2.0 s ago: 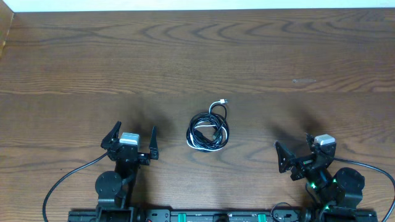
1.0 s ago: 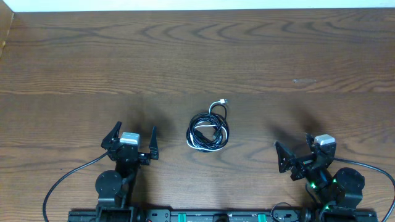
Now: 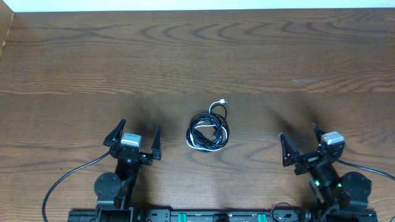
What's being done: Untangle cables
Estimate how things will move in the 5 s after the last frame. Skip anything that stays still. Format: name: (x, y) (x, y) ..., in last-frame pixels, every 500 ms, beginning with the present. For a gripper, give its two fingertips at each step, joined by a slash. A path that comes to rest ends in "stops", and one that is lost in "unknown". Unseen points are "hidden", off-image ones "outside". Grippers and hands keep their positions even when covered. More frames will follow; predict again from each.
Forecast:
white cable: (209, 129) (209, 129) (209, 129) (209, 129) (209, 129) (209, 129) (210, 129) (215, 125) (227, 113) (232, 113) (234, 113)
black cable: (208, 129) (208, 129) (208, 129) (208, 129) (208, 129) (208, 129) (208, 129) (213, 124) (227, 112) (232, 110) (235, 110)
robot's left gripper: (124, 120)/(157, 127) (112, 101)/(150, 109) (140, 97)/(171, 111) (170, 108)/(195, 123) (157, 113)/(186, 125) (151, 112)/(181, 124) (151, 113)/(181, 124) (151, 113)/(181, 124) (162, 113)/(185, 123) (193, 105)/(212, 119) (203, 97)/(216, 109)
robot's right gripper: (283, 135)/(313, 128) (301, 118)/(338, 111) (297, 117)/(334, 108) (247, 116)/(278, 93) (210, 124)/(233, 105) (214, 107)/(243, 98) (220, 115)/(244, 112) (231, 113)/(231, 113) (241, 86)/(241, 86) (229, 95)/(251, 90) (231, 92)/(262, 83)

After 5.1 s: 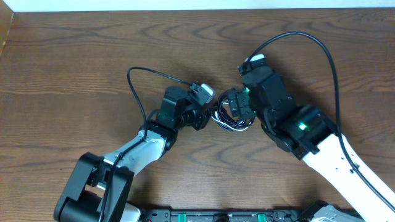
white cable: (234, 113) (235, 113) (235, 114) (237, 115) (240, 114) (241, 113) (246, 113) (248, 113) (247, 113) (247, 112) (239, 116)
black cable: (235, 110) (235, 110) (235, 110) (237, 110) (238, 110) (239, 110) (243, 111) (245, 111) (245, 111) (244, 110) (236, 112)
robot's left gripper: (204, 96)/(216, 107) (221, 101)/(232, 112) (226, 105)/(229, 108) (229, 92)/(230, 93) (203, 97)/(225, 115) (201, 108)/(222, 107) (214, 111)/(231, 102) (219, 113)/(232, 110) (216, 101)/(231, 97) (215, 100)/(229, 99) (220, 102)/(221, 102)
robot's right gripper: (232, 92)/(264, 83) (231, 93)/(263, 83) (230, 100)/(258, 90) (251, 97)/(251, 97) (261, 91)/(298, 90) (271, 88)/(306, 96) (282, 84)/(316, 98) (299, 84)/(331, 102) (299, 85)/(331, 103) (299, 85)/(332, 104) (307, 91)/(323, 100)

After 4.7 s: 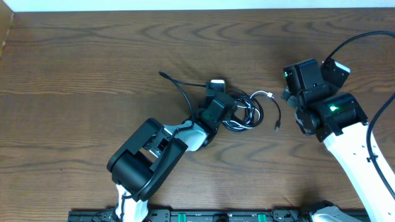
white cable: (246, 111) (232, 120) (199, 123) (202, 127) (205, 129) (208, 123) (231, 116) (245, 110) (243, 106) (247, 110) (250, 113)
black cable: (244, 110) (229, 114) (187, 104) (192, 107) (196, 109) (198, 103) (214, 98) (229, 99) (238, 101) (231, 102) (226, 104)
robot's left gripper: (218, 100)/(223, 100) (213, 90)/(214, 91) (199, 78)/(200, 79) (200, 78)/(201, 79) (197, 77)/(198, 78) (196, 78)/(198, 79) (188, 84)/(189, 85) (150, 81)/(151, 81) (138, 88)/(173, 95) (202, 93)/(228, 113) (218, 89)/(240, 109)
robot's right gripper: (299, 86)/(332, 105) (314, 95)/(314, 95) (255, 107)/(255, 107) (217, 123)/(233, 110) (215, 120)/(232, 106) (219, 100)/(219, 100) (266, 89)/(266, 89) (335, 77)/(335, 77) (355, 73)/(355, 73) (345, 72)/(345, 72) (320, 81)/(320, 81)

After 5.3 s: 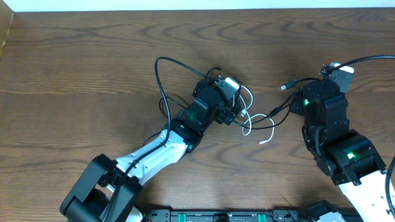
white cable: (250, 115) (249, 115) (250, 116) (248, 117) (239, 113) (229, 109) (222, 106) (218, 106) (213, 107) (209, 103) (206, 98)
black cable: (225, 105) (223, 105) (221, 104) (217, 105) (216, 110) (216, 115) (214, 117) (209, 116) (205, 117) (202, 116) (199, 116)
robot's left gripper: (214, 80)/(238, 99) (210, 76)/(236, 92) (214, 88)/(237, 104) (228, 91)/(229, 91) (223, 63)/(224, 64) (211, 75)/(212, 75) (201, 66)/(202, 67) (199, 66)/(200, 67) (199, 68)/(200, 68) (199, 68)/(200, 69) (181, 62)/(182, 62)
robot's right gripper: (313, 84)/(313, 84) (309, 85)/(309, 85) (309, 85)/(309, 85) (293, 82)/(330, 93) (292, 84)/(329, 94) (249, 84)/(282, 84) (232, 112)/(259, 96) (217, 110)/(241, 93) (208, 110)/(226, 96) (195, 120)/(213, 104) (215, 114)/(234, 102)

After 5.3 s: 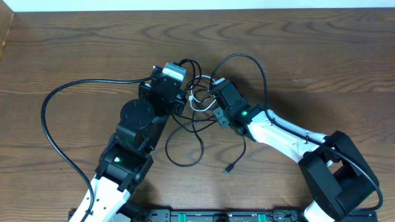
white cable: (204, 94) (226, 92) (255, 89) (307, 94) (358, 104) (363, 106) (341, 99) (343, 101) (382, 113) (390, 113) (386, 113)
black cable: (197, 116) (199, 116) (202, 117) (210, 119) (220, 123) stops
robot's left gripper: (177, 63)/(178, 64) (177, 69)/(178, 69) (177, 76)/(178, 76) (177, 79)/(178, 80) (168, 78)/(178, 83) (155, 74)/(188, 88) (156, 75)/(189, 89) (156, 77)/(188, 91) (156, 78)/(188, 92) (156, 79)/(189, 92) (159, 80)/(191, 93)
robot's right gripper: (222, 107)/(228, 104) (228, 108)/(228, 108) (280, 63)/(280, 63) (380, 66)/(380, 66) outside outside (346, 54)/(346, 54) outside outside outside outside

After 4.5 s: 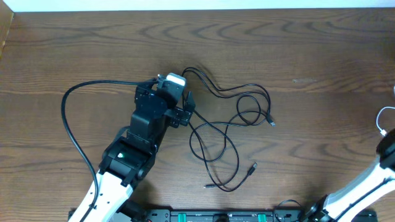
white cable: (390, 113) (386, 113) (369, 110) stops
black cable: (222, 125) (222, 125) (222, 125) (222, 125) (222, 125) (222, 125) (221, 114) (218, 89) (215, 64) (232, 70) (228, 74)
robot's left gripper: (156, 79)/(189, 92) (159, 80)/(191, 93) (159, 80)/(191, 93) (157, 84)/(188, 97) (130, 80)/(164, 87) stops
robot's right gripper: outside outside (347, 31)/(375, 45) (256, 80)/(279, 64) (227, 110)/(237, 88) (208, 115)/(216, 92) (218, 99)/(218, 99) (217, 68)/(217, 68) outside (263, 17)/(285, 4) (257, 59)/(294, 38)

